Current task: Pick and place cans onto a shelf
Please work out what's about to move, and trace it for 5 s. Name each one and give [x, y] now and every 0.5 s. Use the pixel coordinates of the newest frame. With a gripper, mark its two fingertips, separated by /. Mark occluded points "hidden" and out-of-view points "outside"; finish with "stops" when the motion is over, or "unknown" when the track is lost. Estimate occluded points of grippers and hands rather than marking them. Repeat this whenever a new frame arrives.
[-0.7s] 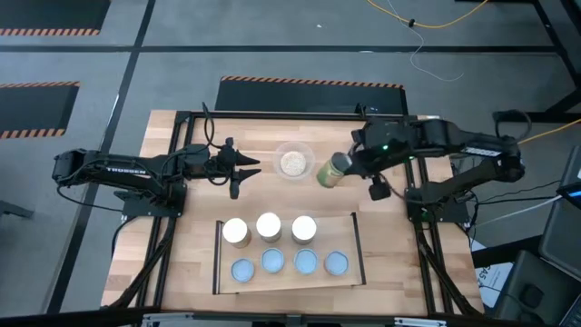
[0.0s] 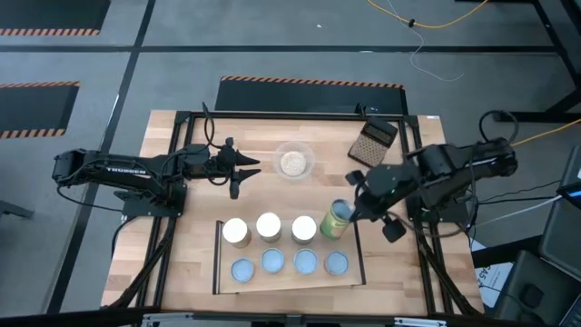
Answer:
robot's left gripper: [260, 162]/[261, 169] [260, 162]/[261, 170] [260, 162]/[261, 170] [260, 162]/[261, 170] [260, 162]/[261, 170] [260, 162]/[261, 170] [260, 159]/[261, 166] [234, 156]/[234, 164] [228, 176]/[227, 184] [232, 181]/[231, 189] [232, 181]/[231, 189]
robot's right gripper: [351, 222]/[351, 222] [346, 230]/[346, 230] [348, 232]/[348, 232] [349, 235]/[348, 234] [348, 235]/[347, 234] [348, 238]/[344, 232] [350, 236]/[346, 230] [372, 218]/[368, 212] [376, 213]/[373, 207] [381, 213]/[378, 207] [390, 210]/[387, 205]

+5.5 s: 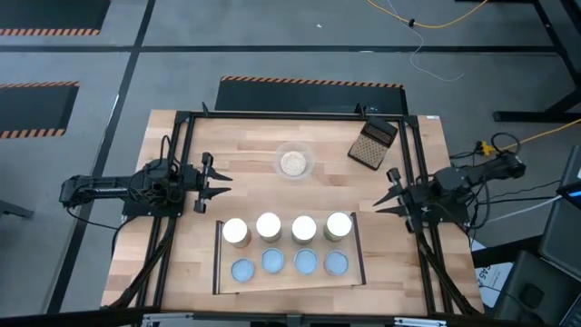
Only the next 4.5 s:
robot's right gripper: [375, 212]/[373, 206] [366, 204]/[365, 198] stops

